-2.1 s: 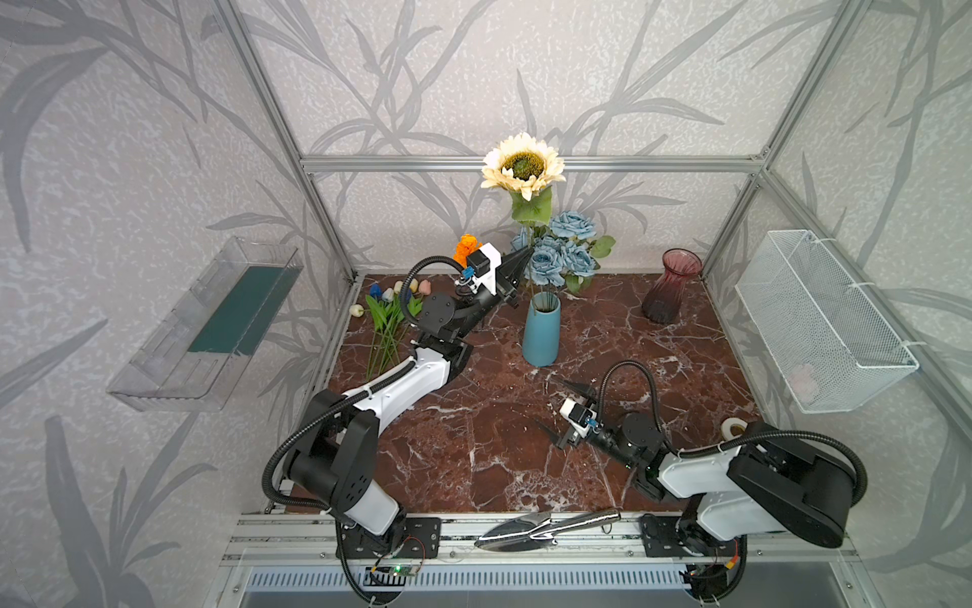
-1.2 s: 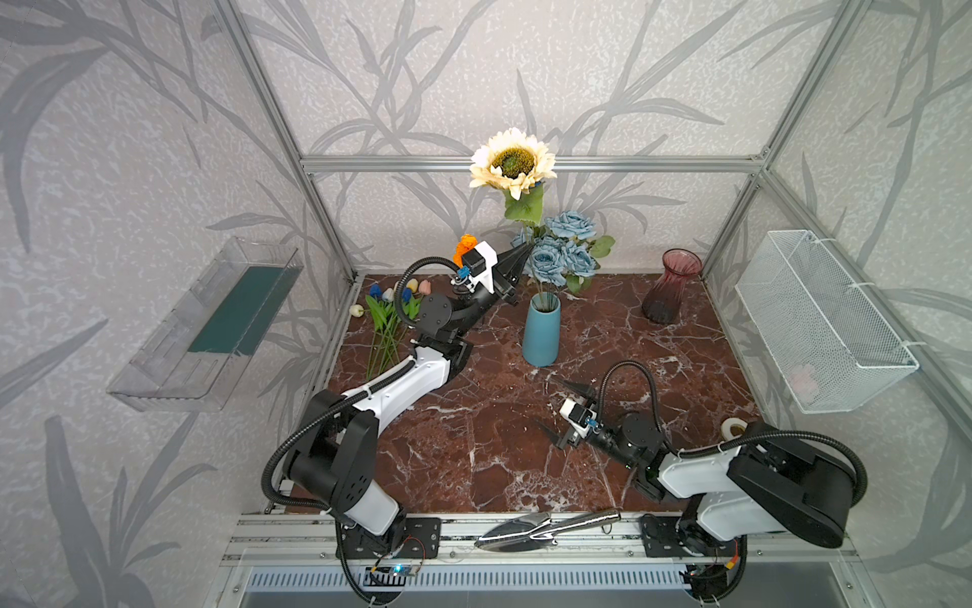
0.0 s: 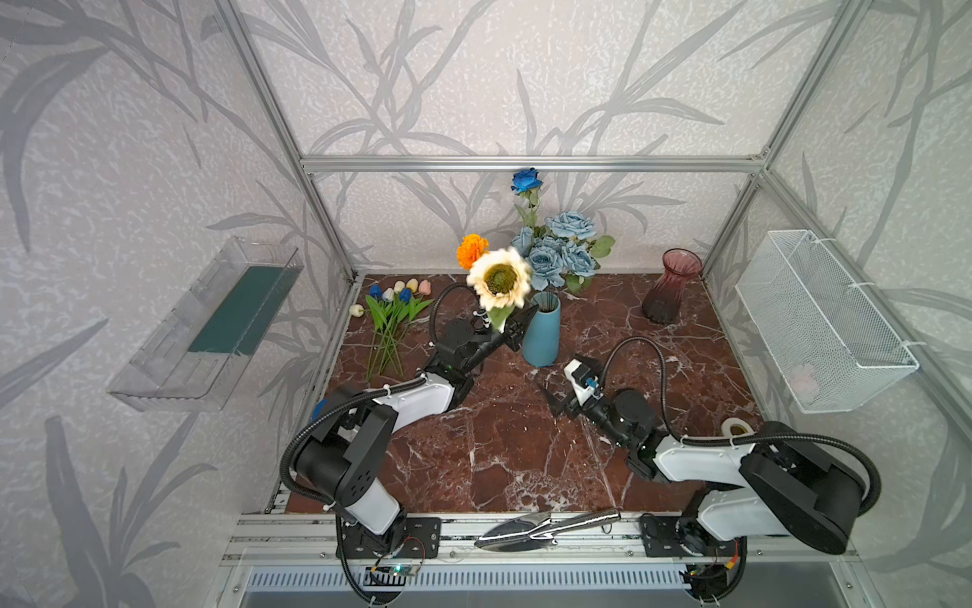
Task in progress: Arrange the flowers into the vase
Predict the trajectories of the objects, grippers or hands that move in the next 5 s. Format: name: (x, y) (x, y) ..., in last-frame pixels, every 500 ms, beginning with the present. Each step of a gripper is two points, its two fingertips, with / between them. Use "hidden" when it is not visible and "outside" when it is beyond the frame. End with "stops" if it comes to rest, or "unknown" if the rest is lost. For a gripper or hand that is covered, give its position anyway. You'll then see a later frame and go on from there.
cream sunflower: (506, 295) (527, 306) (529, 298) (531, 295) (533, 295) (523, 287) (499, 259) (510, 246) (502, 236) stops
teal vase with bouquet: (541, 328) (541, 328) (541, 328) (540, 328) (539, 328) (531, 322) (518, 303) (519, 287) (514, 280) stops
left gripper: (516, 302)/(536, 312) (498, 309)/(527, 324) (481, 341)/(513, 350) (479, 350)/(510, 358) (480, 348)/(510, 356) (476, 346)/(507, 353) stops
right gripper: (536, 385)/(565, 354) (536, 353)/(565, 333) (533, 336)/(561, 322) (527, 327)/(557, 316) (525, 324)/(555, 315) (516, 316)/(546, 308) (503, 295)/(533, 289) (504, 279)/(534, 275) (500, 270)/(529, 267) (502, 269)/(532, 265) (523, 278)/(552, 271)

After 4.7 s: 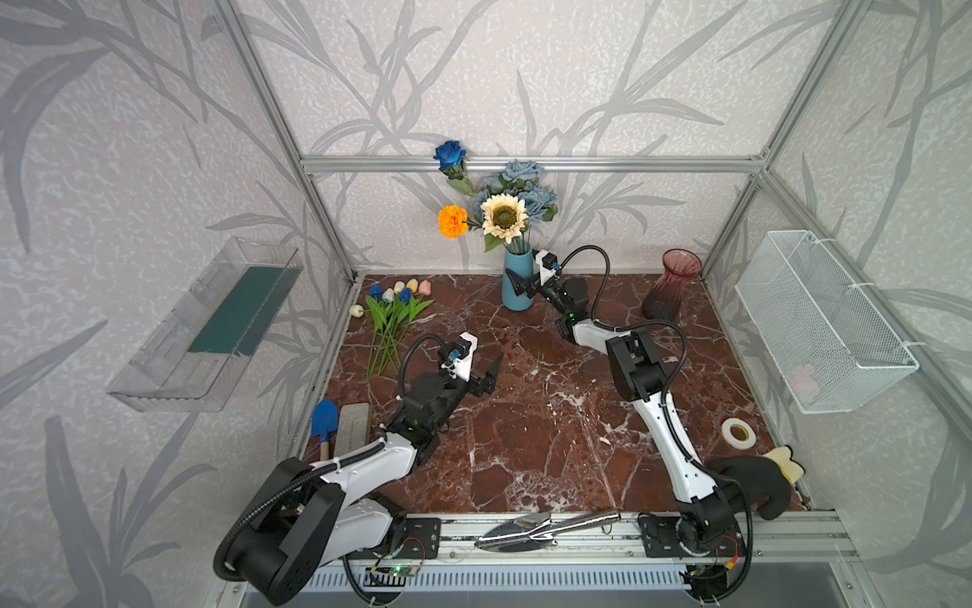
dark red glass vase: (670, 287) (670, 287) (670, 287) (670, 287) (670, 286) (670, 282) (669, 283) (667, 286) (627, 316) (538, 360) (539, 371)
left gripper: (471, 348)/(503, 354) (472, 345)/(504, 351) (501, 330)/(531, 339) (517, 323)/(546, 333) (514, 325)/(543, 336) (512, 325)/(541, 336) (508, 328)/(537, 338) (503, 331)/(532, 342) (484, 333)/(515, 339) (450, 330)/(481, 331) (428, 331)/(460, 331)
right gripper: (504, 269)/(535, 266) (533, 283)/(560, 274) (606, 295)/(637, 287) (648, 301)/(683, 293) (647, 291)/(683, 286) (650, 274)/(685, 276) (654, 272)/(685, 276) (656, 278)/(685, 280) (618, 307)/(646, 302) (530, 360)/(554, 347) (532, 375)/(556, 360)

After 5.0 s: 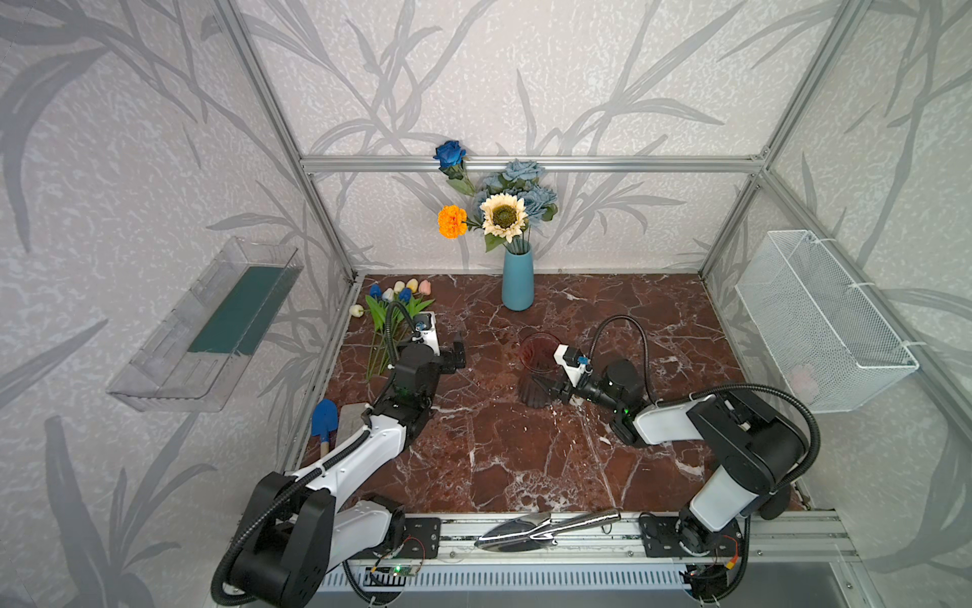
blue tulip: (393, 327) (393, 327) (393, 327) (393, 327) (392, 327) (401, 325) (415, 321) (444, 306) (493, 278) (531, 276) (545, 300)
left gripper: (428, 331)/(460, 331) (410, 322)/(443, 319) (380, 315)/(409, 315) (377, 325)/(402, 325) (385, 329)/(397, 329) (399, 331)/(404, 331) (414, 332)/(418, 332) (442, 326)/(447, 327) (495, 308)/(500, 310) (535, 303)/(540, 306) (528, 313)/(539, 318)
right gripper: (532, 375)/(556, 360) (535, 371)/(562, 354) (554, 386)/(582, 347) (546, 427)/(572, 381) (549, 426)/(576, 381) stops

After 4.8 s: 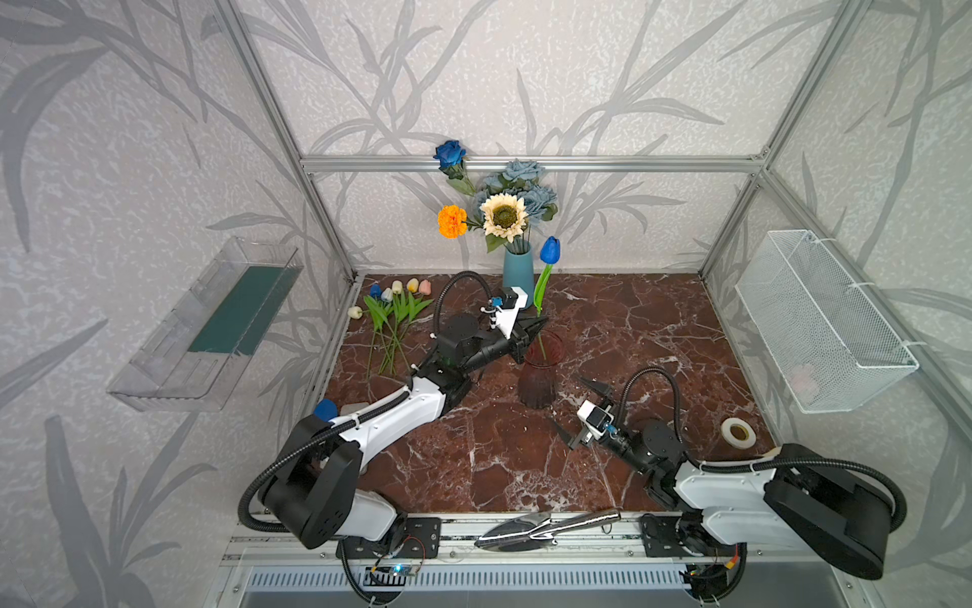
blue tulip: (544, 289) (547, 316) (550, 337) stops
white tulip: (375, 331) (375, 331) (375, 331) (375, 331) (375, 331) (376, 331) (384, 328) (390, 332) (405, 342) (409, 344) (411, 322)
blue tulip: (383, 322) (383, 322) (383, 322) (383, 322) (383, 322) (383, 322) (383, 322) (386, 329) (392, 339) stops
pale blue tulip: (384, 327) (384, 327) (384, 327) (384, 327) (384, 327) (384, 327) (384, 327) (385, 336) (388, 348) stops
left gripper: (542, 315)/(548, 319) (507, 311)/(526, 317) (461, 306)/(490, 310) (395, 309)/(424, 309) (376, 321)/(404, 321) (381, 325)/(405, 325) (390, 327)/(401, 327) (390, 333)/(404, 333) (401, 344)/(421, 344) (410, 344)/(420, 344) (413, 325)/(419, 325)

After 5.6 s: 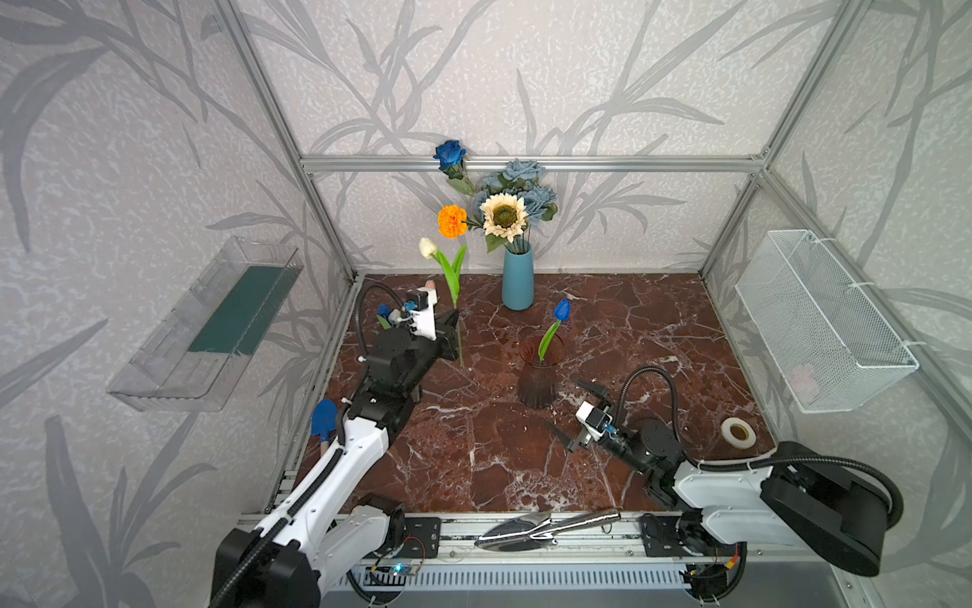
white tulip: (450, 284) (512, 278) (537, 282) (544, 302) (542, 334) stops
left gripper: (453, 310)/(459, 312) (509, 313)/(514, 317) (534, 312)/(537, 316) (536, 326)/(541, 331) (525, 340)/(545, 354) (492, 319)/(519, 328) (412, 318)/(442, 319) (404, 324)/(432, 324) (401, 336)/(427, 336) (388, 349)/(414, 347) (391, 345)/(414, 344)

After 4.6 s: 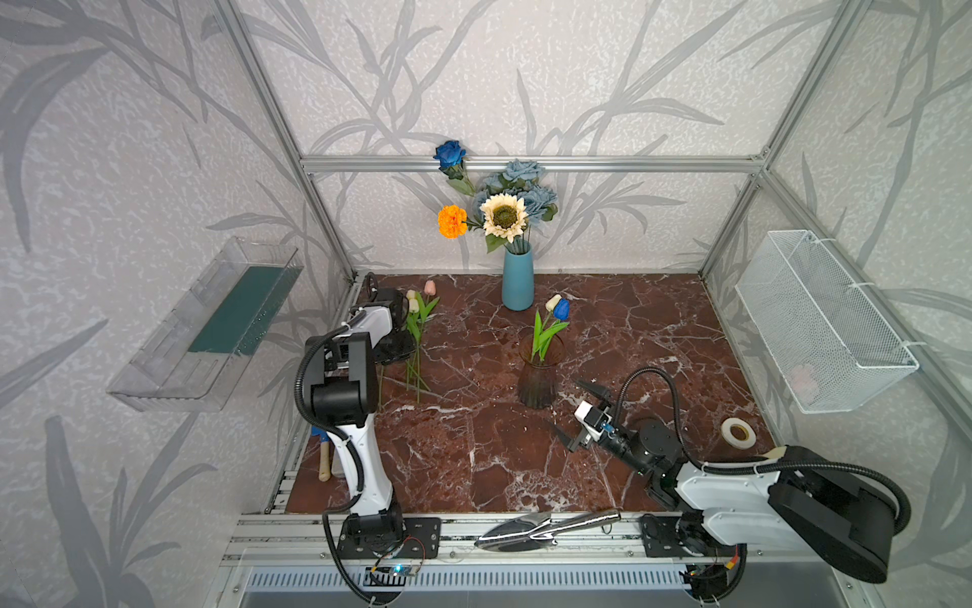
blue tulip: (393, 342) (393, 342) (395, 342) (398, 342) (394, 333) (398, 298) (486, 277) (546, 281) (546, 296) (540, 336) (527, 353)
left gripper: (386, 351)/(412, 350) (392, 344)/(415, 342) (397, 344)/(414, 343) (403, 347)/(409, 347) (397, 339)/(403, 339) (406, 319)/(412, 319) (484, 299)/(489, 302) (540, 298)/(544, 303) (542, 310)/(546, 315) (533, 326)/(543, 333) (515, 322)/(539, 334)

